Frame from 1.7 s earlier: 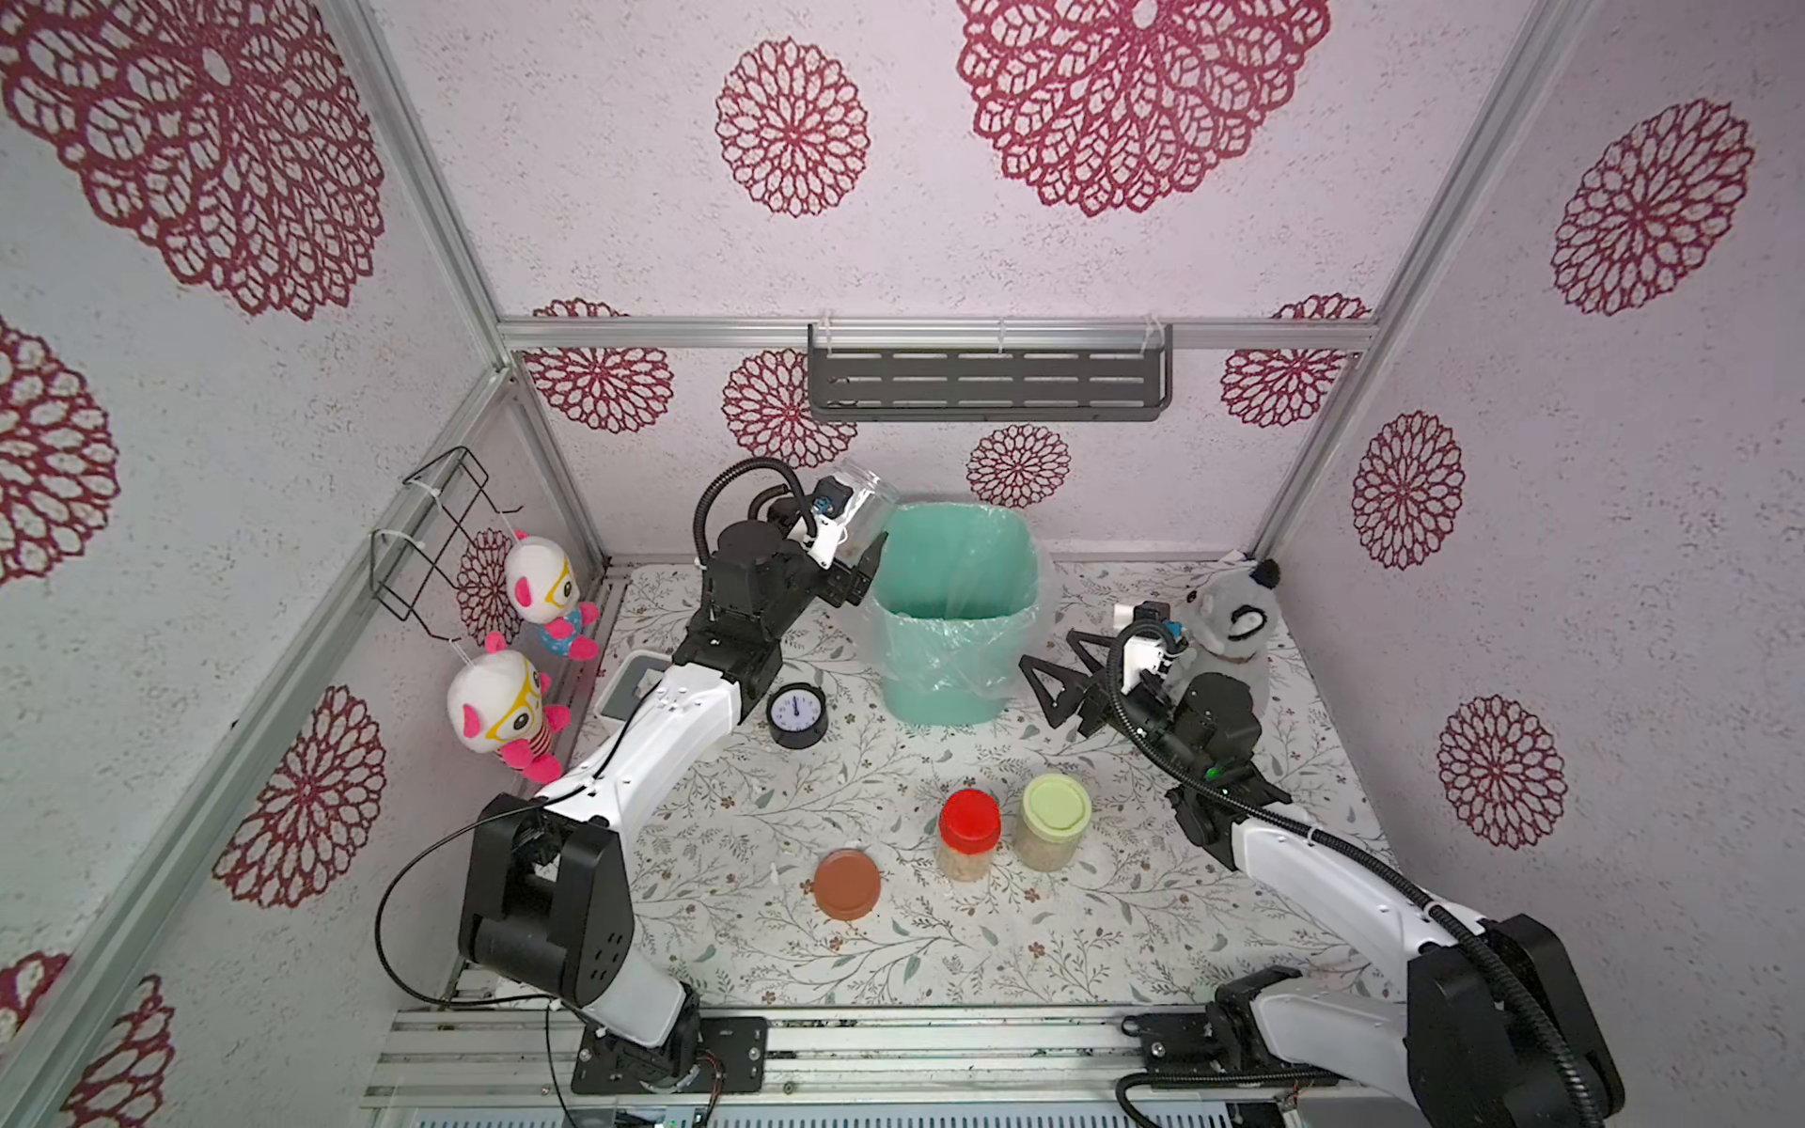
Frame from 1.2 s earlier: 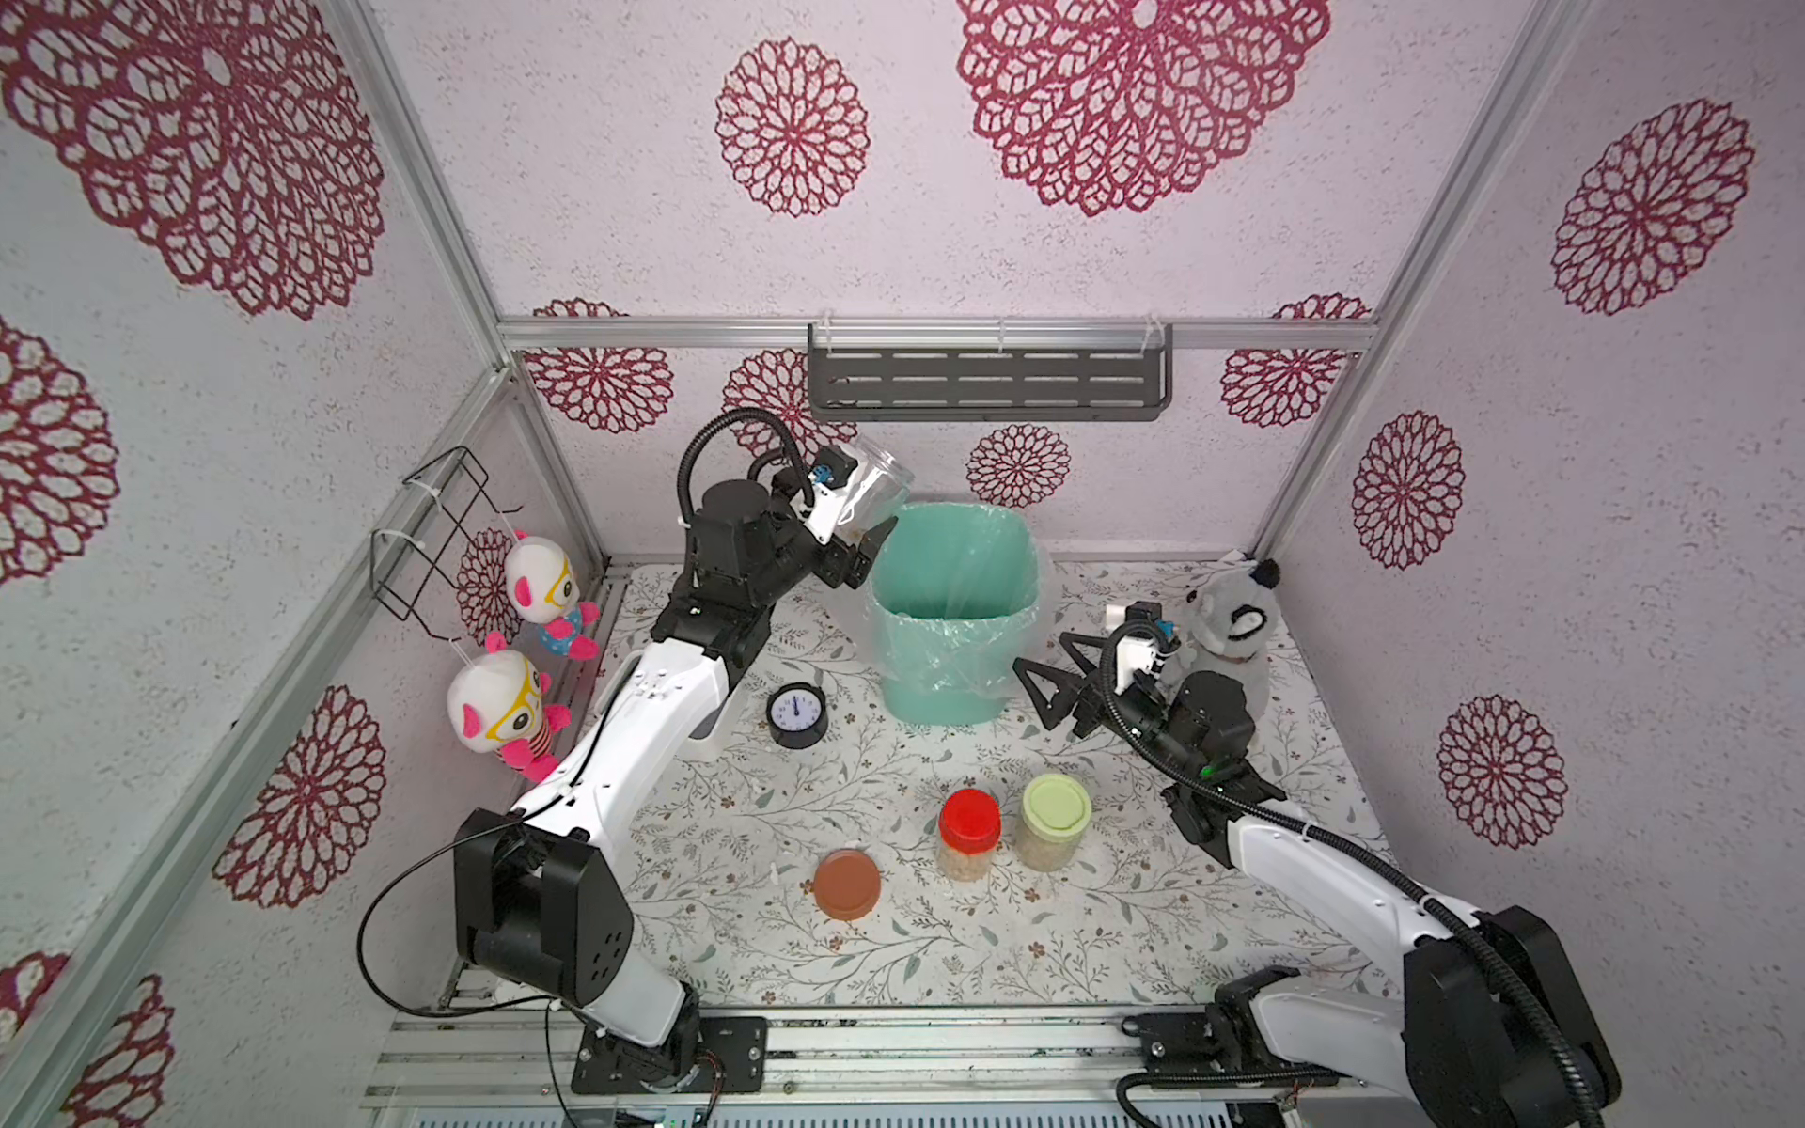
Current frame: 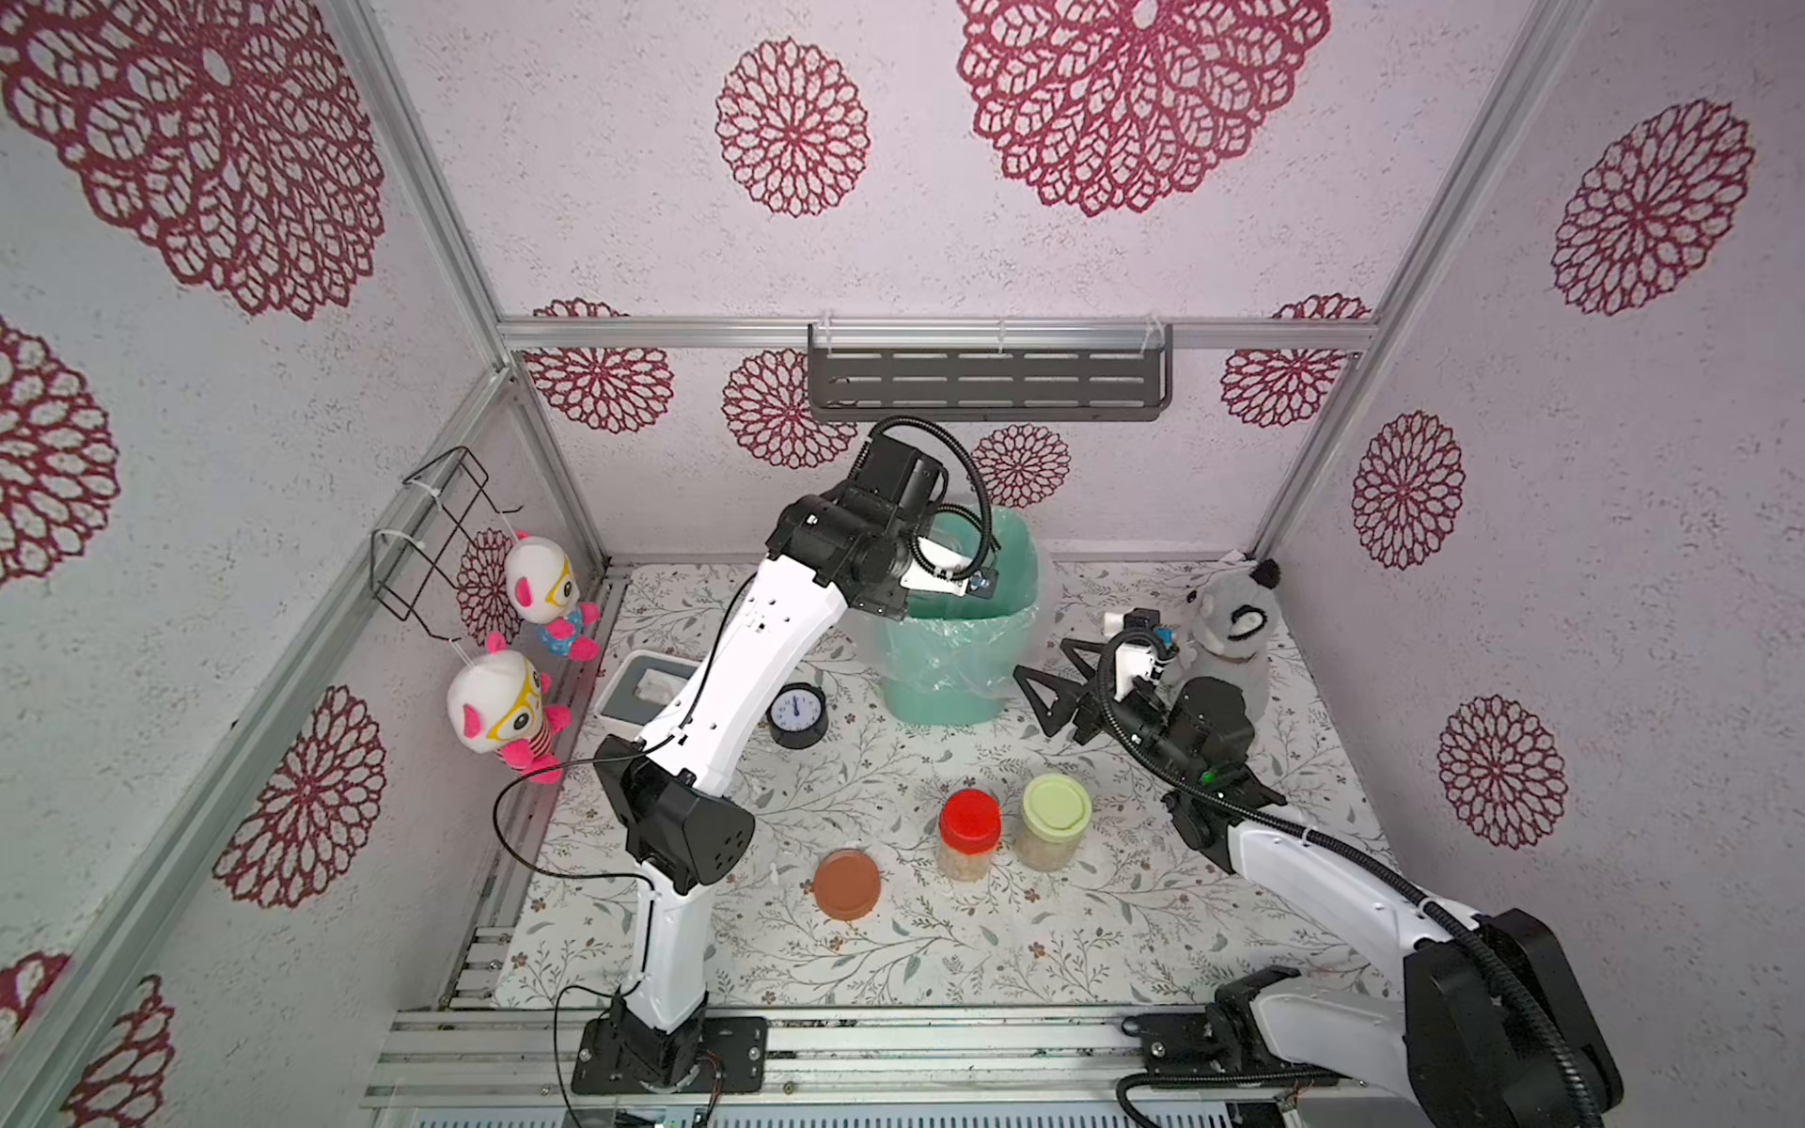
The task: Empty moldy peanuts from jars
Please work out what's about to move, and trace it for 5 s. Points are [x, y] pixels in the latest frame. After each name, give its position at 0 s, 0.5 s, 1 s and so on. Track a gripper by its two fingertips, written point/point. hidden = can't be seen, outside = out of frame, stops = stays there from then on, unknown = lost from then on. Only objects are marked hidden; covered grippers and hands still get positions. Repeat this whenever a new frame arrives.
empty clear jar: [953, 575] [958, 582] [927, 563] [874, 535] [881, 533] [920, 519] [946, 577] [925, 570] [893, 541] [888, 559] [904, 584]
robot's left gripper: [909, 521]/[889, 590] [912, 515]/[881, 578] [904, 510]/[889, 578] [829, 495]/[874, 552] [840, 505]/[893, 552] [872, 466]/[896, 541] [902, 535]/[878, 599] [902, 516]/[877, 580] [859, 481]/[875, 553] [866, 540]/[898, 605] [886, 551]/[912, 623]
robot's right gripper: [1017, 670]/[1061, 644] [1018, 668]/[1063, 640] [1018, 667]/[1063, 640] [1018, 664]/[1061, 637] [1012, 668]/[1054, 642] [1011, 669]/[1053, 643] [1012, 676]/[1054, 650] [1012, 676]/[1054, 650] [1014, 673]/[1055, 647] [1012, 633]/[1046, 604] [985, 592]/[1005, 573]

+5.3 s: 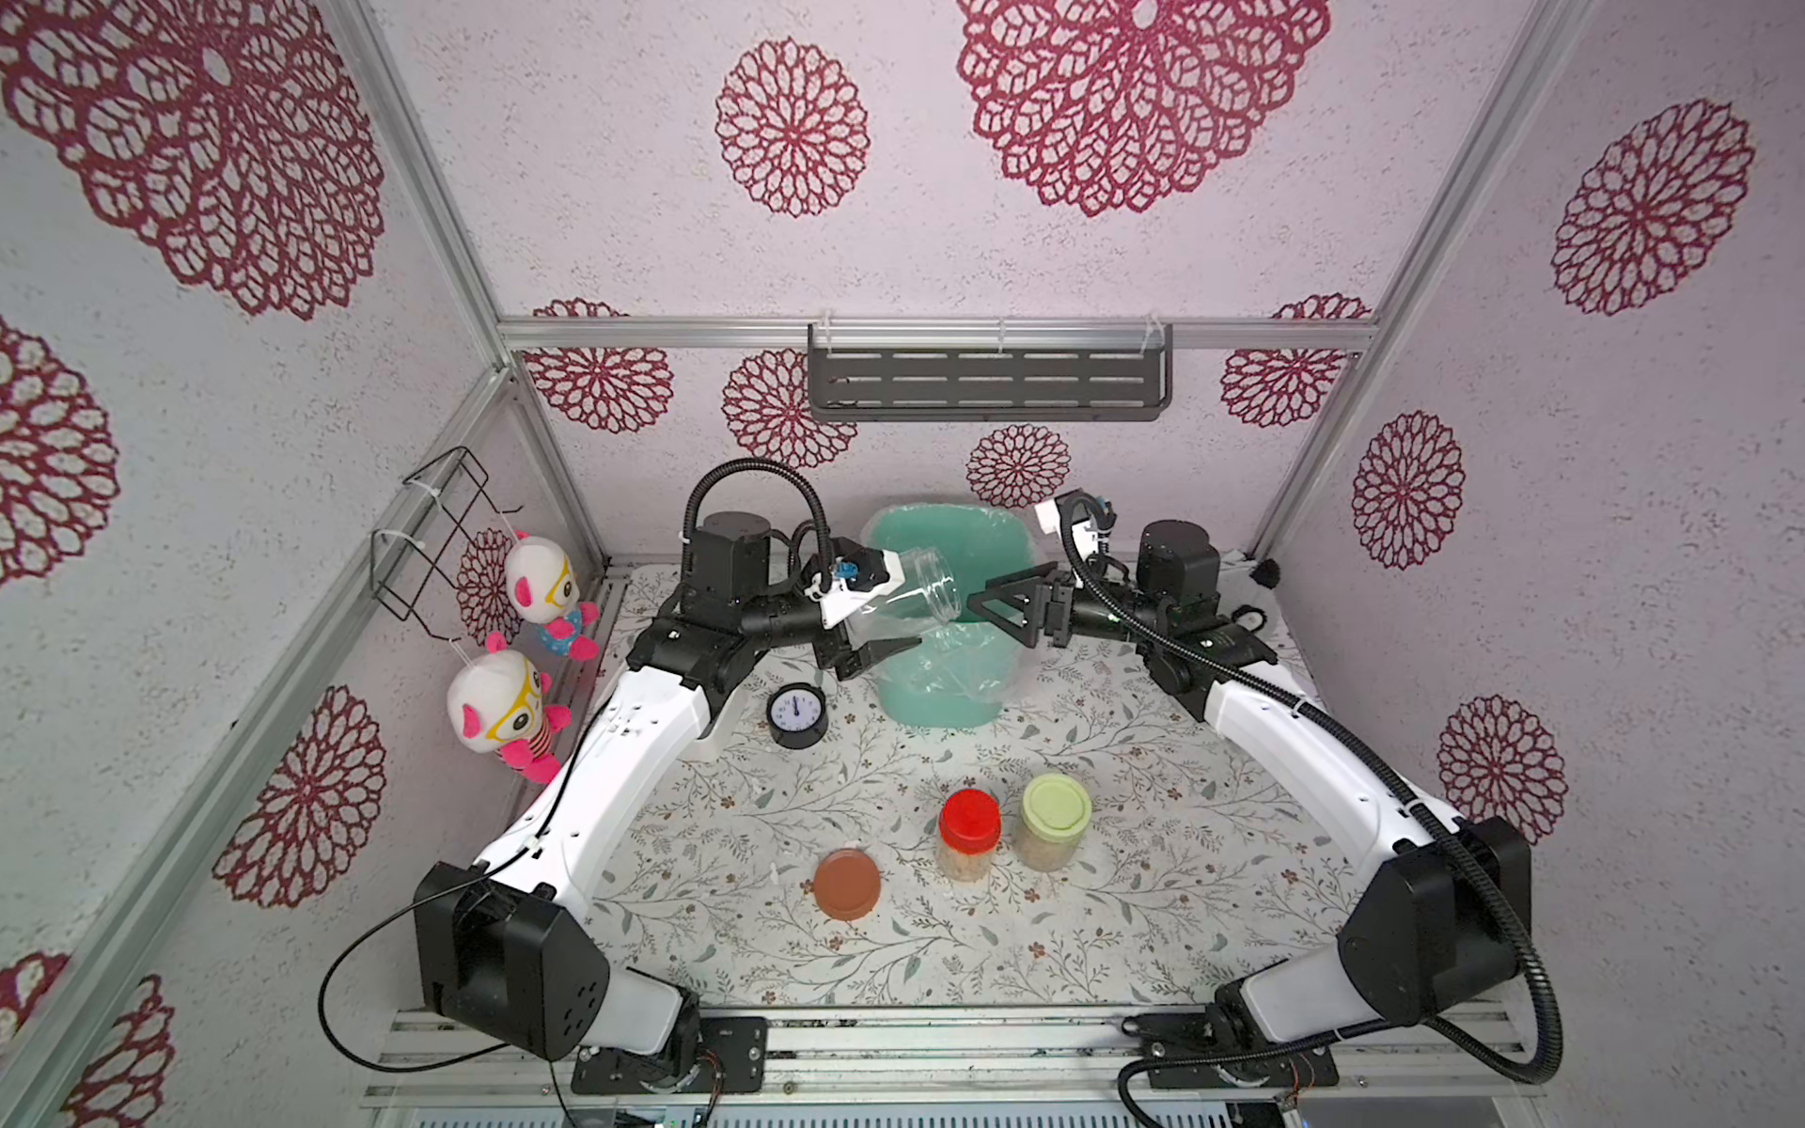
empty clear jar: [914, 589] [912, 606] [917, 631] [917, 638] [917, 643] [917, 648] [923, 649] [932, 651] [898, 693] [854, 744] [838, 771]
robot's left gripper: [894, 566]/[916, 639] [902, 580]/[919, 654] [912, 607]/[924, 681] [910, 613]/[921, 686] [906, 615]/[919, 688] [900, 617]/[916, 689] [874, 621]/[898, 697] [829, 627]/[863, 698] [740, 596]/[800, 646] [658, 579]/[733, 594] [616, 582]/[696, 584]
robot's right gripper: [968, 602]/[985, 587] [941, 607]/[956, 596] [917, 630]/[930, 621] [913, 639]/[925, 629] [913, 637]/[917, 634] [912, 638]/[916, 635] [926, 642]/[930, 640] [947, 643]/[952, 640] [909, 671]/[913, 663] [867, 712]/[871, 701] [847, 744]/[851, 734]

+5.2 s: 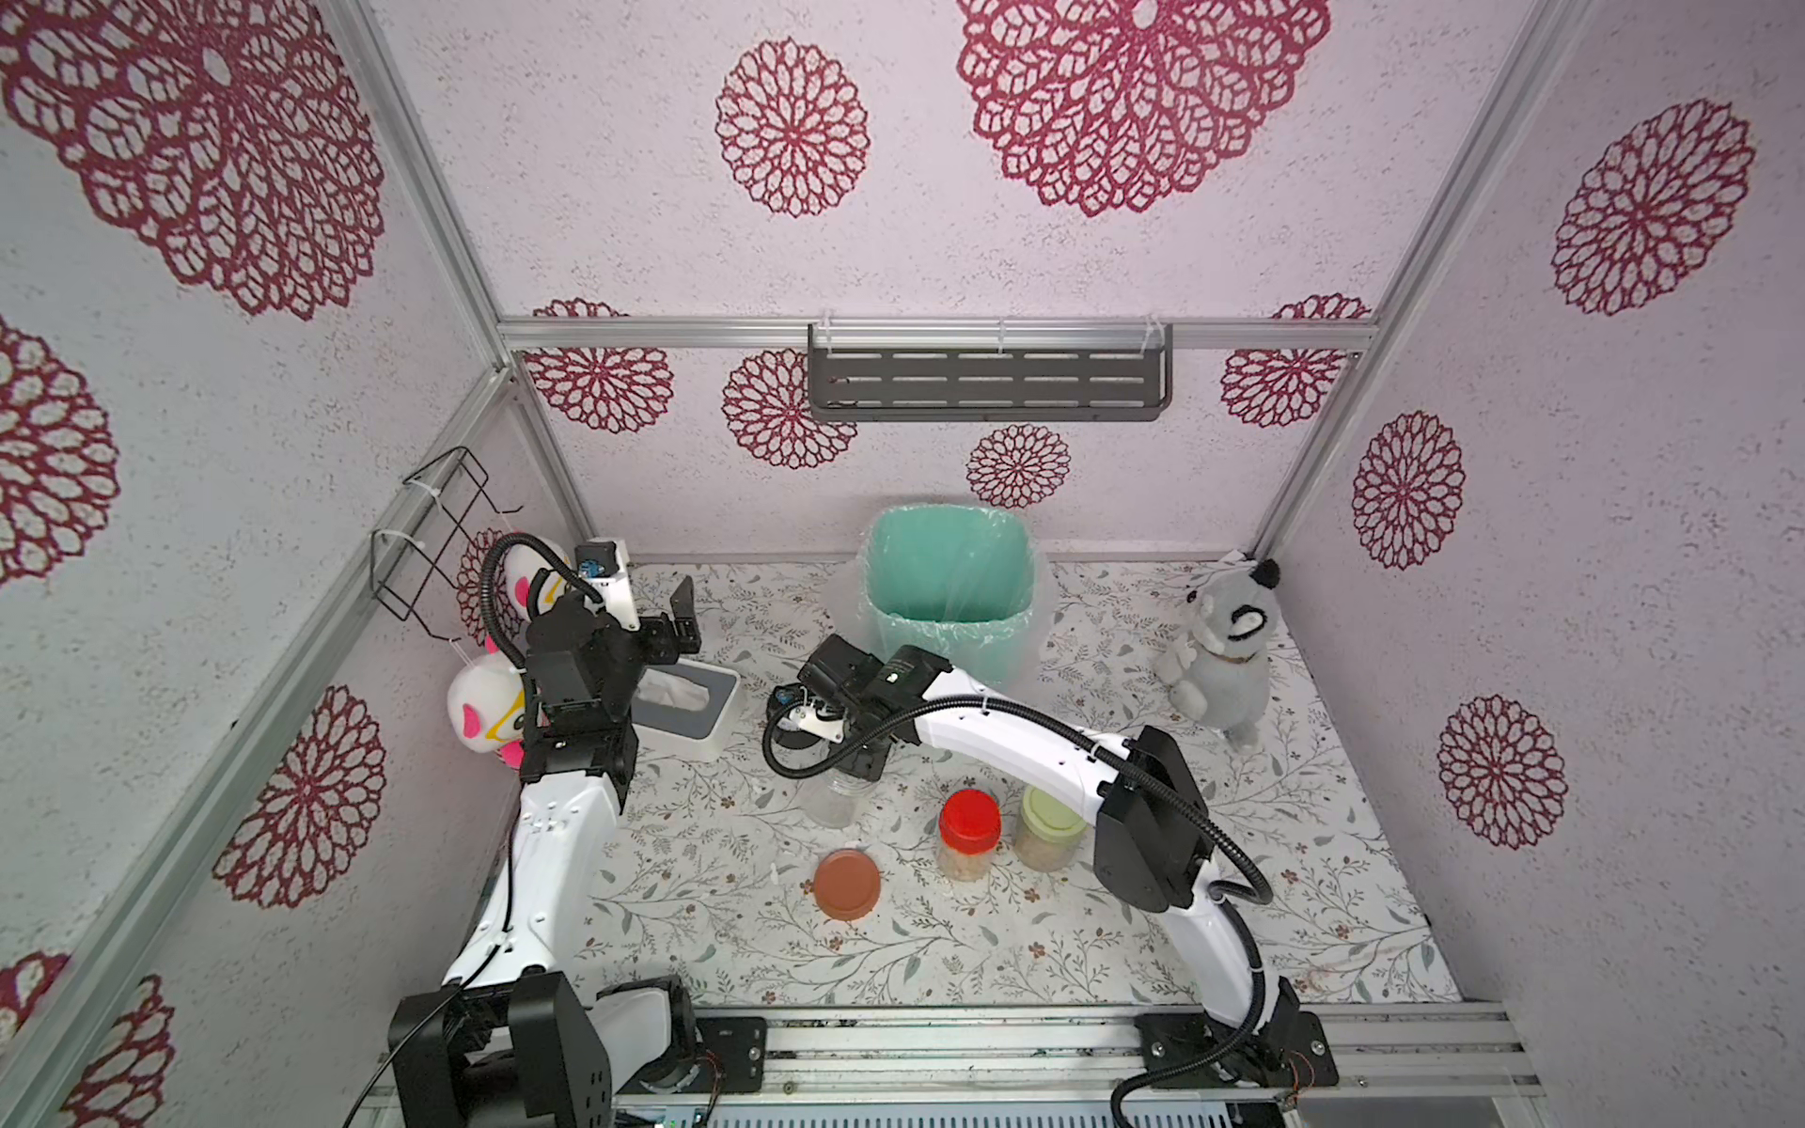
robot's left gripper: [606, 584]/[686, 583] [593, 588]/[675, 583] [590, 589]/[671, 583] [587, 589]/[668, 583] [584, 588]/[666, 582] [630, 582]/[706, 595] [689, 585]/[756, 616] [731, 600]/[791, 640] [741, 612]/[797, 655] stops
robot's right gripper: [852, 750]/[855, 740] [856, 745]/[860, 735] [853, 748]/[857, 737] [838, 746]/[848, 723] [829, 746]/[850, 711] [846, 751]/[898, 688] [925, 782]/[984, 729] [944, 814]/[1002, 764] [945, 835]/[997, 785] stops

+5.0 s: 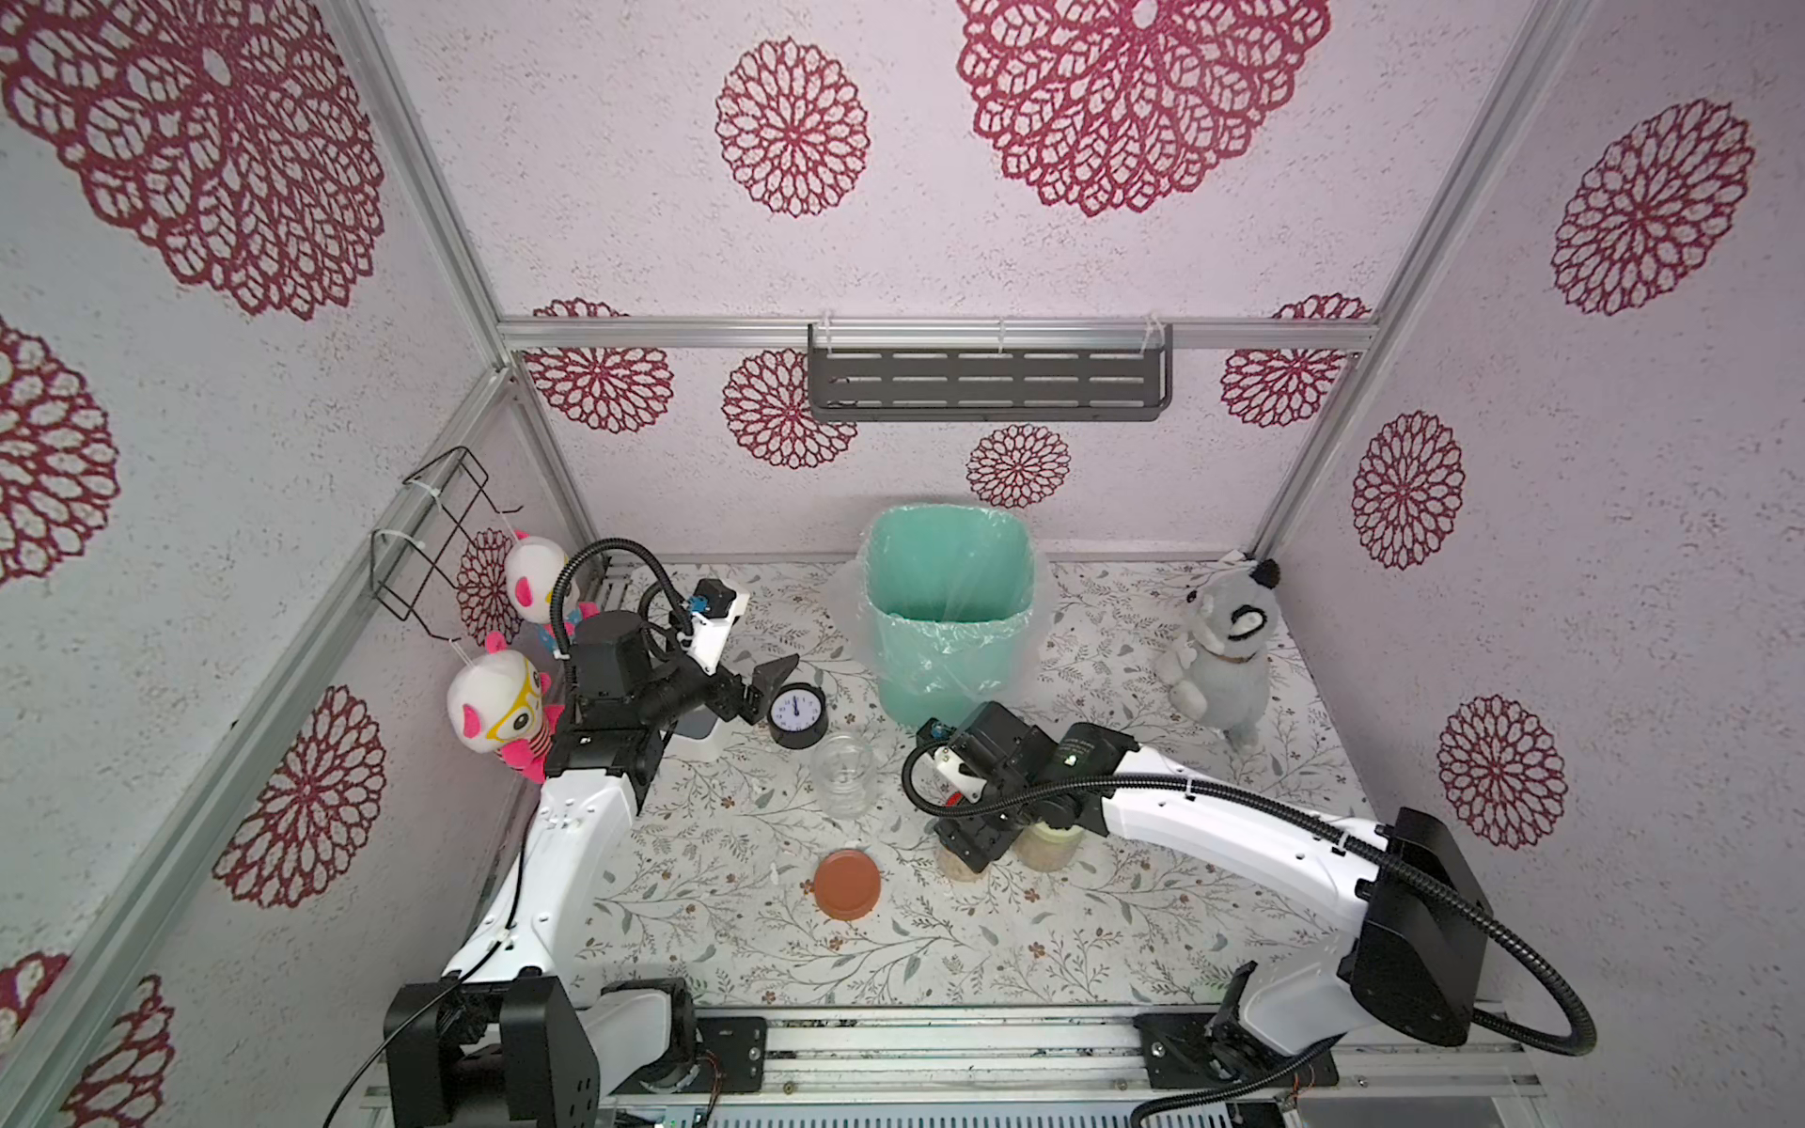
clear jar of peanuts: [962, 838] [959, 826] [957, 814] [950, 753] [941, 690] [921, 672] [900, 654] [884, 639] stops
red lid: [967, 815] [966, 802] [965, 789] [967, 725] [966, 659] [945, 639] [924, 618] [907, 602] stops
robot's left gripper: [742, 617]/[797, 661] [742, 618]/[797, 662] [744, 621]/[798, 666] [766, 624]/[813, 686] [808, 647]/[846, 718] [829, 629]/[869, 695] [855, 632]/[891, 698] [866, 618]/[905, 679] [873, 607]/[913, 667] [873, 612]/[913, 669] [877, 622]/[911, 671]
robot's right gripper: [946, 845]/[990, 795] [952, 839]/[986, 800] [946, 819]/[980, 784] [963, 745]/[995, 713] [943, 656]/[969, 622] [915, 634]/[937, 602] [905, 615]/[927, 585] [898, 609]/[918, 581] stops

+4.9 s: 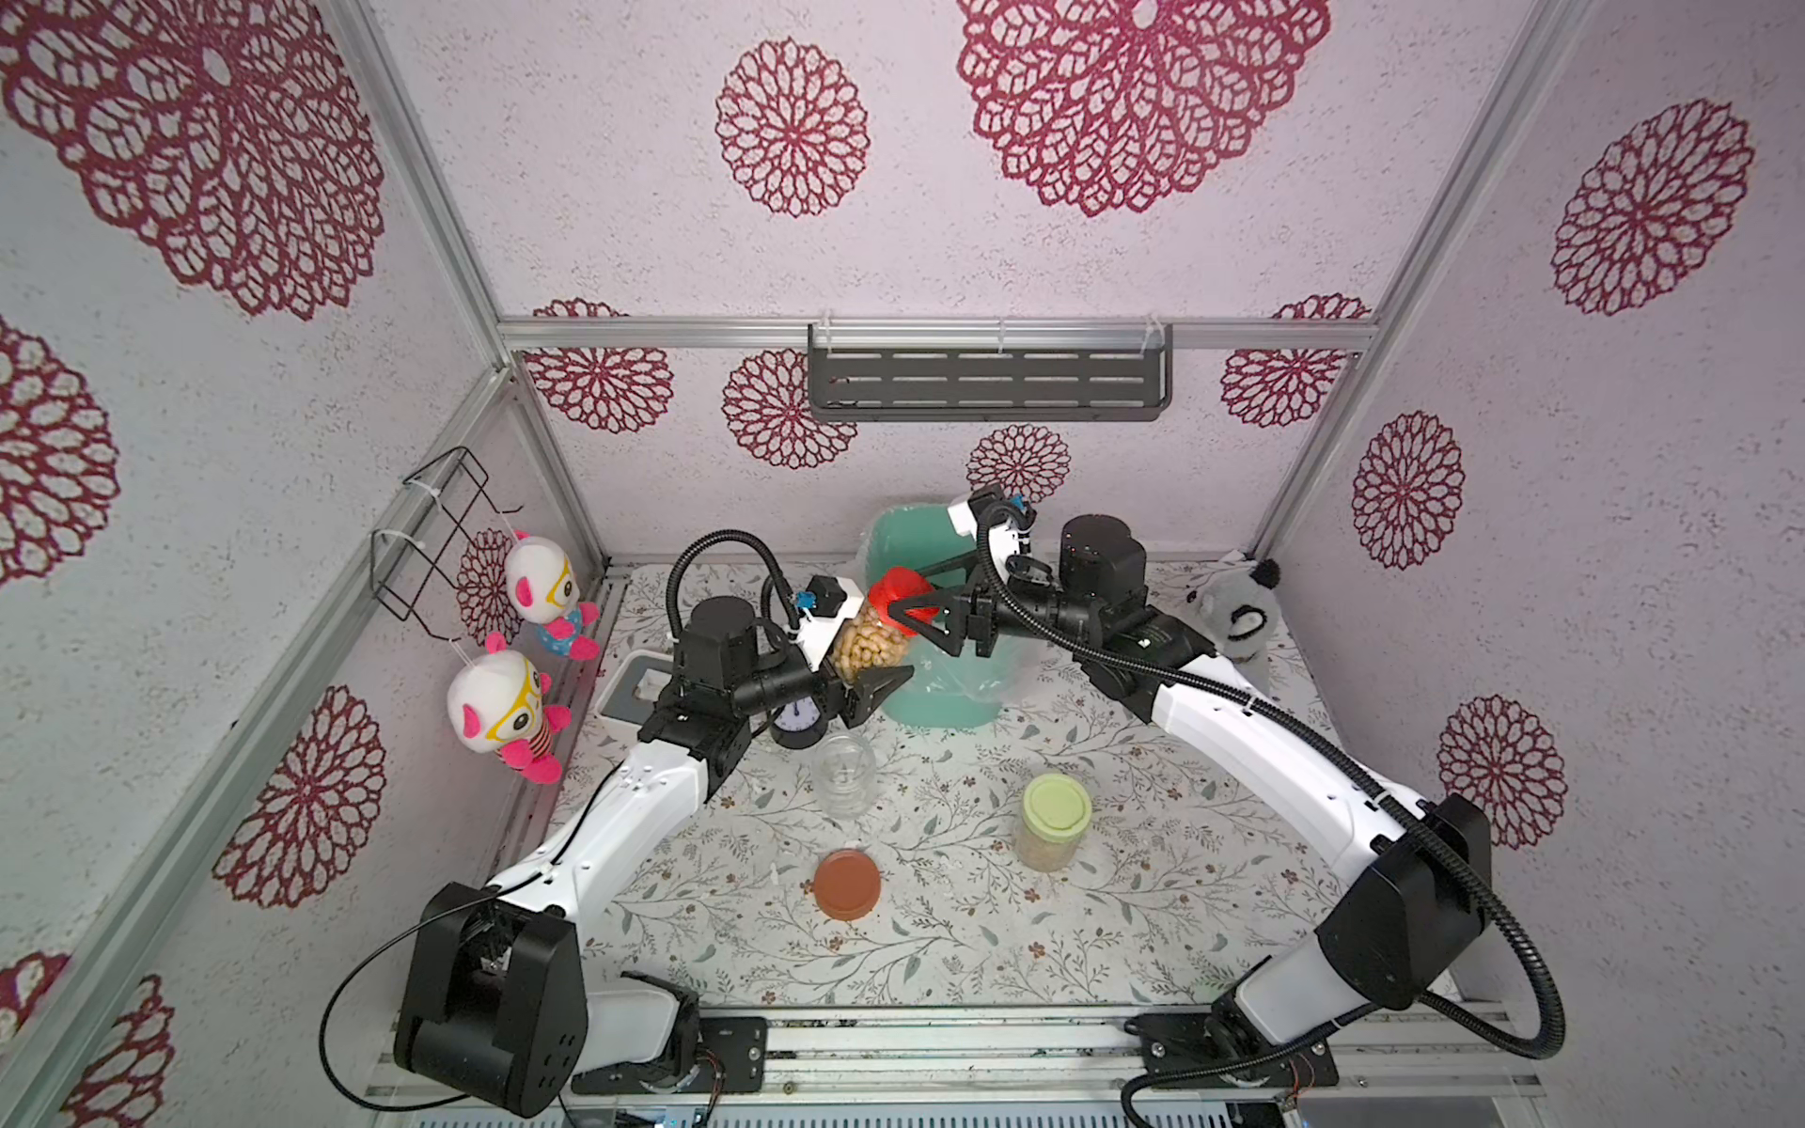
clear jar of peanuts: [877, 634] [886, 643] [894, 660] [894, 666] [883, 649] [869, 634] [866, 637] [866, 643] [871, 651] [883, 675] [881, 668]
red lid: [900, 598] [905, 609] [919, 629] [922, 640] [911, 620] [897, 601] [894, 603] [894, 606] [900, 620] [918, 649] [915, 643]
robot's left gripper: [874, 618]/[912, 672] [883, 634]/[910, 678] [895, 653]/[915, 700] [897, 666]/[910, 713] [884, 648]/[902, 695] [865, 626]/[892, 673] [859, 626]/[887, 674] [857, 631]/[886, 678] [863, 638]/[888, 687] [883, 666]/[896, 719] [884, 666]/[896, 719]
robot's right gripper: [888, 610]/[907, 581] [895, 619]/[912, 590] [922, 648]/[925, 607] [930, 669]/[921, 620] [921, 687]/[920, 629] [914, 615]/[952, 584] [878, 606]/[922, 589] [877, 607]/[906, 596] [885, 625]/[907, 601] [918, 676]/[921, 624] [924, 690]/[922, 619]

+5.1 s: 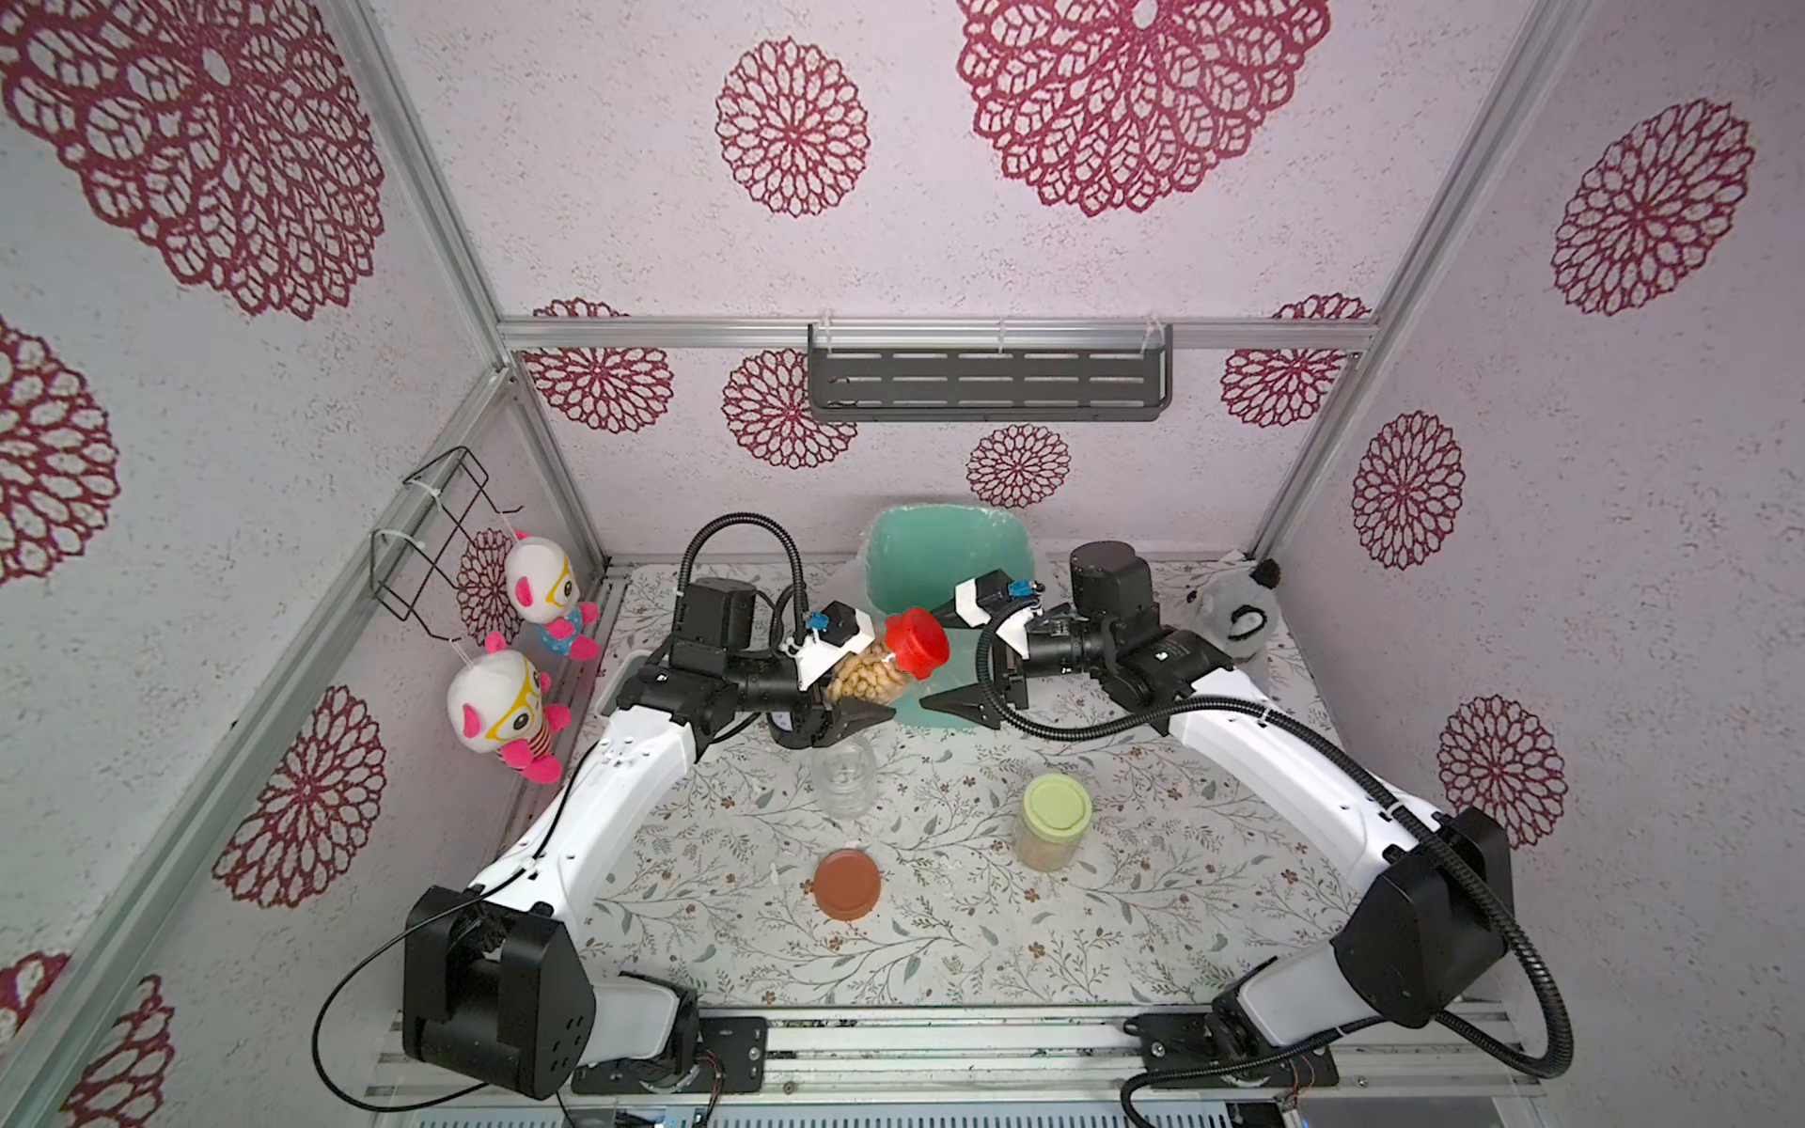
clear jar of peanuts: [880, 666] [872, 654] [864, 642] [862, 637] [863, 639] [864, 645] [866, 654] [868, 662] [867, 659] [855, 630] [845, 614]
red lid: [914, 640] [904, 625] [895, 610] [891, 603] [891, 605] [898, 611] [909, 618] [921, 626] [936, 635] [944, 707] [943, 790]
robot's left gripper: [879, 661]/[892, 713] [869, 650]/[889, 700] [851, 628]/[880, 676] [847, 624]/[877, 671] [846, 624]/[875, 671] [849, 633]/[876, 682] [866, 658]/[884, 710] [863, 659]/[881, 710] [861, 659]/[879, 709] [835, 621]/[865, 666] [823, 611]/[857, 653]
robot's right gripper: [923, 701]/[923, 622] [920, 646]/[944, 587] [933, 584]/[976, 578] [891, 587]/[932, 582] [873, 596]/[905, 589] [878, 615]/[900, 597] [903, 652]/[913, 609] [919, 653]/[922, 604] [929, 654]/[930, 603] [938, 728]/[945, 671] [933, 824]/[940, 772]

